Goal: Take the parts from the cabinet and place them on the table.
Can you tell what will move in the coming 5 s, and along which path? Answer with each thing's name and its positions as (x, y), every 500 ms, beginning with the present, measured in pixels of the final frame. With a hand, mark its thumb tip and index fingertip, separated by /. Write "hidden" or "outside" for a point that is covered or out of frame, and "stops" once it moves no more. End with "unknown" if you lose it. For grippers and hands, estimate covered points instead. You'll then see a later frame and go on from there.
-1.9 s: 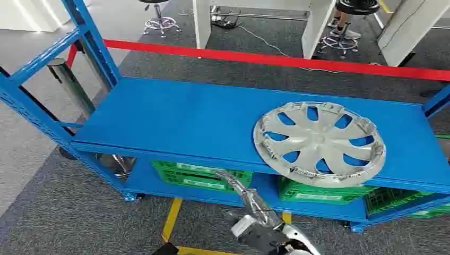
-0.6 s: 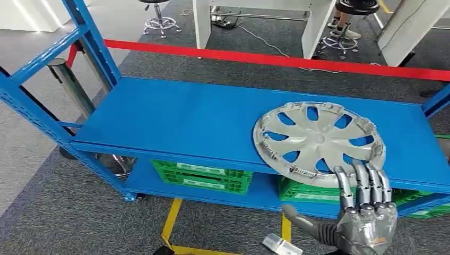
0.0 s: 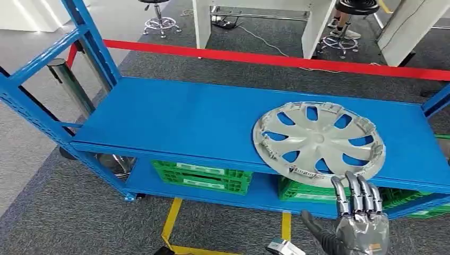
right robot hand: (303, 212)/(334, 178) (306, 223)/(331, 185) (316, 224)/(338, 184) (320, 217)/(336, 179) (321, 214)/(333, 177) (324, 207)/(334, 172) (327, 201)/(335, 167) (328, 199)/(335, 164) (330, 196)/(335, 161) (331, 194)/(336, 159) (321, 192)/(326, 158)

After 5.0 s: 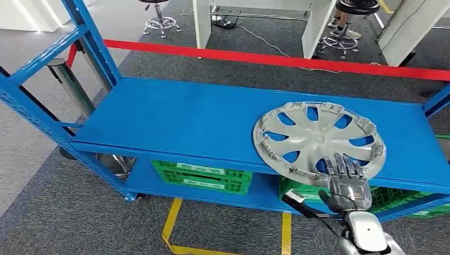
gray plastic hubcap: (319, 144) (319, 144) (323, 149) (334, 158) (341, 164) (345, 167) (350, 170) (361, 178) (376, 189) stops
right robot hand: (321, 192)/(326, 158) (320, 194)/(324, 160) (330, 185)/(324, 182) (337, 191)/(332, 185) (353, 191)/(346, 182) (375, 186)/(365, 174) (397, 182)/(384, 166) (415, 169)/(413, 166) (432, 152)/(448, 173) (437, 151)/(449, 172) (441, 149)/(449, 171)

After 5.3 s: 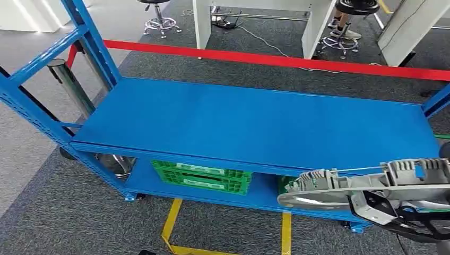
gray plastic hubcap: (378, 187) (377, 185) (377, 185) (375, 188) (372, 189) (369, 191) (363, 189) (352, 180) (348, 177) (353, 182) (353, 188)
right robot hand: (444, 149)/(449, 170) (446, 146)/(449, 168) (445, 145)/(449, 166) (442, 145)/(449, 164) (442, 144)/(447, 160) (436, 145)/(438, 159) (424, 149)/(426, 159) (410, 150)/(416, 154) (403, 153)/(410, 154) (404, 159)/(411, 160) (410, 160)/(413, 168)

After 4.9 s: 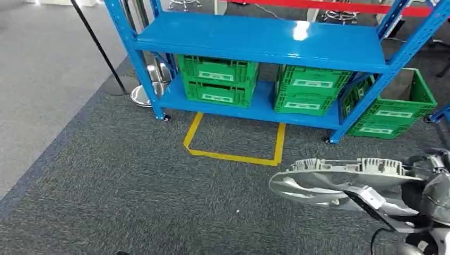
gray plastic hubcap: (352, 187) (355, 189) (354, 190) (355, 191) (355, 190) (358, 192) (361, 193) (363, 192) stops
right robot hand: (411, 159)/(413, 168) (408, 161)/(413, 168) (409, 161)/(413, 169) (406, 159)/(413, 168) (407, 158)/(414, 168) (412, 162)/(421, 170) (417, 165)/(428, 172) (420, 167)/(432, 173) (418, 166)/(431, 173) (421, 166)/(433, 172) (429, 166)/(441, 171)

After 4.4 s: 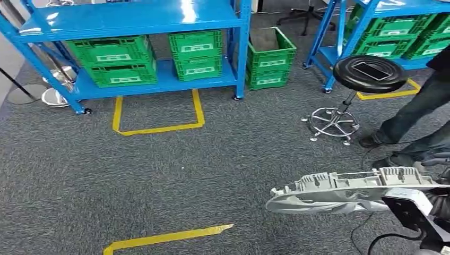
gray plastic hubcap: (362, 193) (364, 193) (367, 193) (366, 187) (363, 182) (360, 180) (360, 180) (358, 180) (357, 179) stops
white curved plastic cover: hidden hidden hidden hidden hidden hidden hidden hidden hidden (381, 228) (357, 204)
right robot hand: (419, 166)/(431, 173) (427, 166)/(440, 171) (436, 166)/(448, 169) (444, 160)/(449, 159) (446, 156)/(449, 150) (442, 153)/(449, 147) (440, 153)/(449, 146) (436, 153)/(449, 146) (431, 152)/(449, 145) stops
standing person's hand: outside outside (383, 63)/(389, 72) (342, 53)/(349, 62) (290, 46)/(296, 55) (233, 41)/(239, 49) (180, 43)/(188, 51) (128, 46)/(137, 54) (71, 57)/(82, 63) (34, 66)/(46, 72) outside

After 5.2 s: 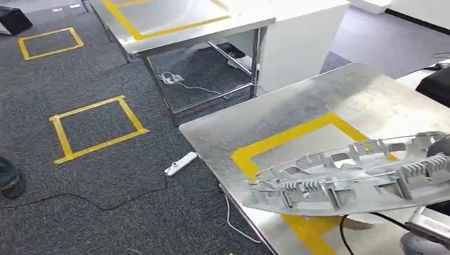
gray plastic hubcap: (356, 177) (355, 176) (354, 175) (353, 174) (353, 173) (351, 173) (347, 173) (342, 173) (335, 173) (328, 172) (307, 145)
white curved plastic cover: (348, 194) (308, 179) (268, 165) (236, 154) (207, 151) (182, 151) stops
right robot hand: (430, 150)/(449, 142) (429, 149)/(449, 140) (429, 148)/(449, 138) (428, 147)/(449, 137) (425, 146)/(449, 136) (420, 145)/(446, 134) (412, 143)/(434, 134) (399, 141)/(419, 129) (382, 139)/(404, 121) (366, 137)/(389, 114) (342, 113)/(366, 86)
seated person's left hand: outside outside outside (368, 24)/(366, 29) (312, 16)/(310, 21) (274, 12)/(272, 16) (273, 12)/(271, 16) (273, 12)/(272, 16) (272, 11)/(272, 16) (272, 11)/(273, 16) (275, 4)/(275, 12)
seated person's right hand: outside outside outside (380, 26)/(376, 32) (317, 17)/(317, 23) (278, 12)/(279, 18) (276, 13)/(278, 18) (278, 13)/(278, 18) stops

